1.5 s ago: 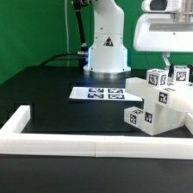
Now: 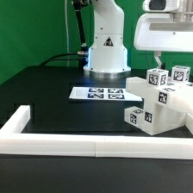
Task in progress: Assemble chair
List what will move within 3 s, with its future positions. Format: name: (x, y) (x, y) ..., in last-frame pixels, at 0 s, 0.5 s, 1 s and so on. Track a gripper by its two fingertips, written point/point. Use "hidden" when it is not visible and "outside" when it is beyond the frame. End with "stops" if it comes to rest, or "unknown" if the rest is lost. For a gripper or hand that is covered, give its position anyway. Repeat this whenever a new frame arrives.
white chair assembly: (166, 103) (166, 103) (166, 103) (166, 103) (164, 102) (163, 100) (163, 99)
gripper: (166, 72)/outside (167, 73)/outside (169, 75)/(191, 72) (171, 75)/(187, 72) (174, 74)/(184, 73) (173, 73)/(186, 73) (169, 73)/(190, 73)

